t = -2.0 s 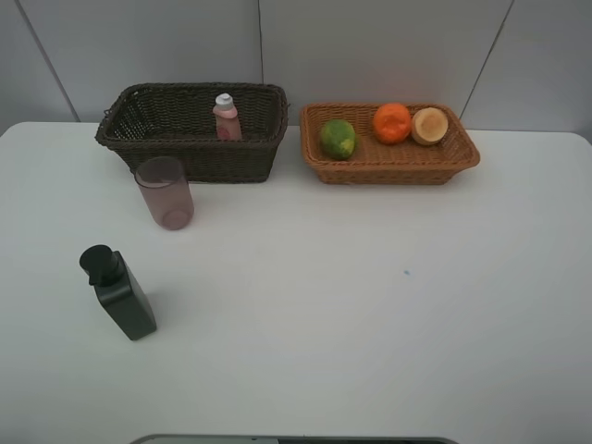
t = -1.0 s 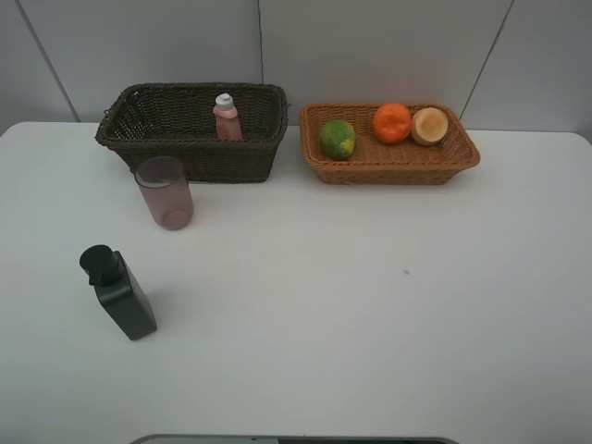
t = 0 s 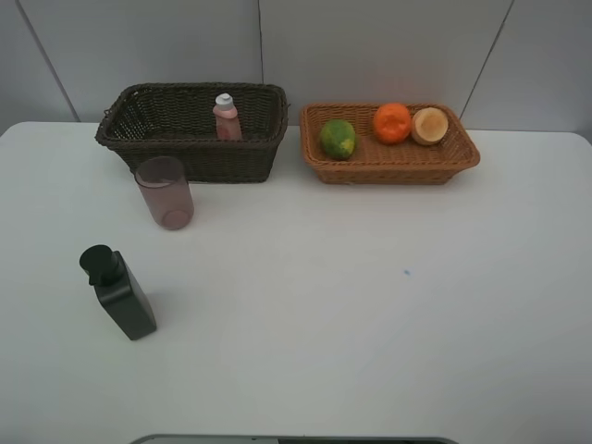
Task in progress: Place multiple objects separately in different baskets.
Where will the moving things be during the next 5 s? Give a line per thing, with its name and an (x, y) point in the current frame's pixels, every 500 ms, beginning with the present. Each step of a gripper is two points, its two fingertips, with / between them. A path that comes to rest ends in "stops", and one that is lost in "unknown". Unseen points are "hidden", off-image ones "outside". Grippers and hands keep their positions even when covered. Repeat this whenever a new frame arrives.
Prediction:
translucent pink cup: (166, 192) (166, 192) (166, 192) (166, 192) (166, 192) (166, 192) (167, 192) (164, 192) (163, 193) (139, 155) (144, 141)
black robot gripper: outside outside (62, 158)/(128, 162) (86, 164)/(149, 167) (102, 173)/(162, 175) (116, 181)/(172, 180) (122, 191)/(173, 185) (137, 194)/(156, 189) (139, 195)/(153, 191) (110, 156)/(126, 151) (116, 142)/(131, 137)

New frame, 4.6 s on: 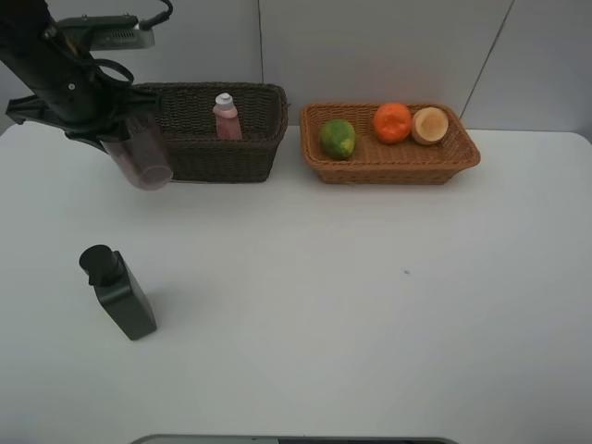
translucent pink cup: (136, 150) (145, 140) (154, 130) (163, 120) stops
black robot gripper: (105, 151)/(122, 145) (117, 140)/(132, 135) (129, 130)/(142, 126) (140, 120)/(152, 116) (135, 121)/(164, 113) (118, 109)/(164, 105) (89, 107)/(146, 103) (65, 156)/(134, 151) (61, 215)/(136, 204) (63, 269)/(142, 251) (78, 286)/(154, 266)

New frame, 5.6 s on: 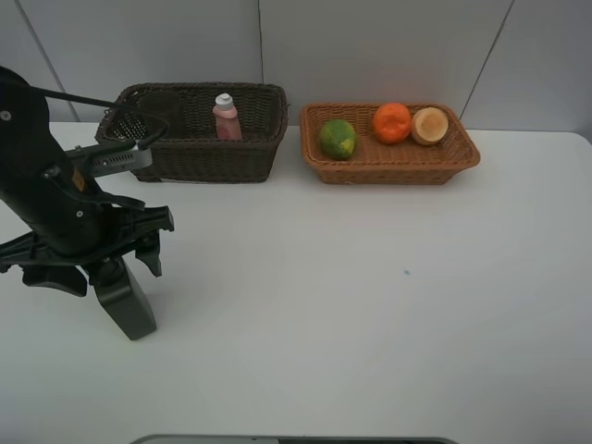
dark green rectangular bottle: (119, 293) (120, 294) (121, 294) (121, 273) (118, 160) (154, 90) (189, 82) (167, 93) (173, 110) (184, 113) (199, 114)
black robot gripper: (84, 295)/(158, 276) (95, 292)/(146, 279) (98, 290)/(140, 281) (96, 265)/(140, 258) (87, 145)/(140, 140) (125, 76)/(174, 73) (165, 74)/(205, 71) (144, 80)/(184, 77) (152, 98)/(193, 95) (155, 96)/(200, 96) (131, 78)/(192, 84)

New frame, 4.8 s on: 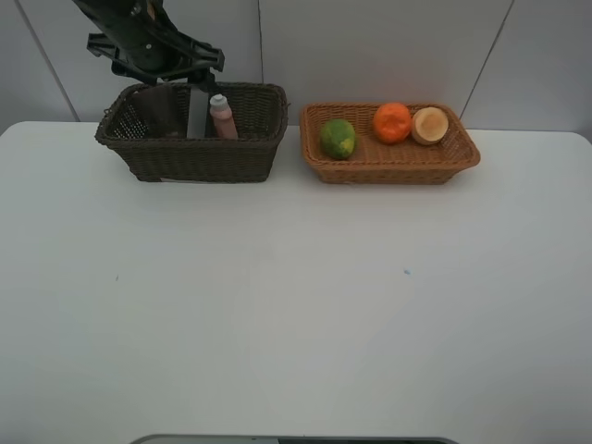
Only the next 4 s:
black robot gripper: (153, 85)/(211, 92) (85, 63)/(152, 68) outside outside outside outside outside outside outside

